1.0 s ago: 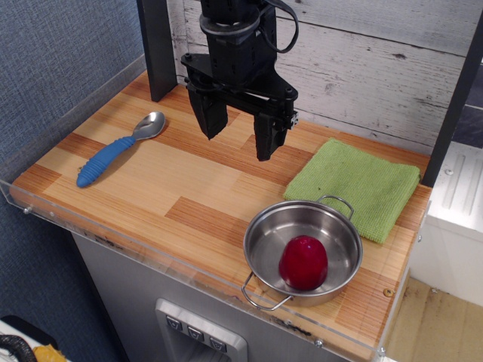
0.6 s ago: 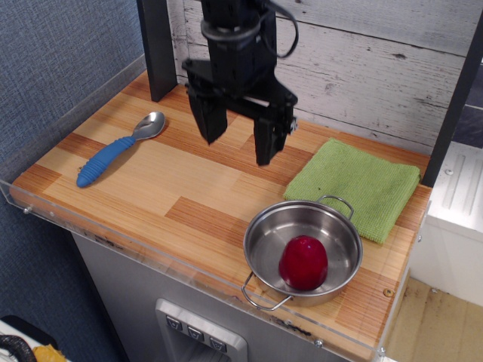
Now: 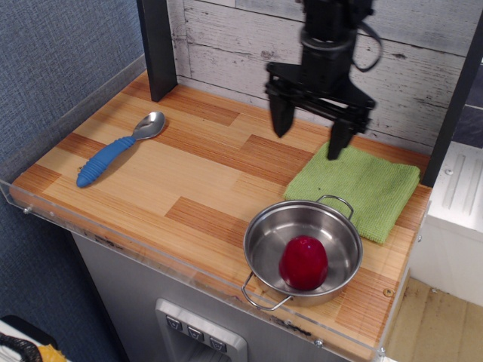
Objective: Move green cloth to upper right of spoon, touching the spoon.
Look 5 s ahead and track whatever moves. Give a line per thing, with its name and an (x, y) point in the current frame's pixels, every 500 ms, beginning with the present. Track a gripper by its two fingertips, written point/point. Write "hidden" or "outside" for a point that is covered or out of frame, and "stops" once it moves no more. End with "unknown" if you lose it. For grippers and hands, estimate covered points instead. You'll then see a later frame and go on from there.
green cloth: (354, 187) (354, 187) (354, 187) (354, 187) (354, 187) (323, 180) (282, 163) (255, 151) (233, 143) (206, 140) (198, 141)
black robot gripper: (280, 137)/(332, 159) (306, 153)/(357, 174) (314, 167)/(364, 187) (322, 180)/(371, 201) (326, 188)/(375, 209) (296, 179)/(342, 201) (257, 163)/(300, 181) (231, 150)/(272, 166) (211, 143)/(251, 157) (184, 139)/(224, 152) (163, 114)/(206, 126)

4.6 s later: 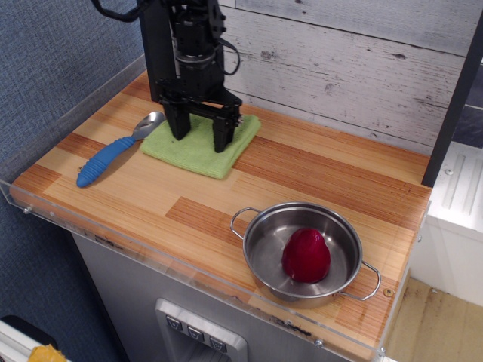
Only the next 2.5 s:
black robot gripper: (179, 139)/(219, 152) (158, 108)/(202, 120) (138, 77)/(186, 87) (161, 96)/(207, 111) (183, 115)/(229, 135) (192, 122)/(238, 145)

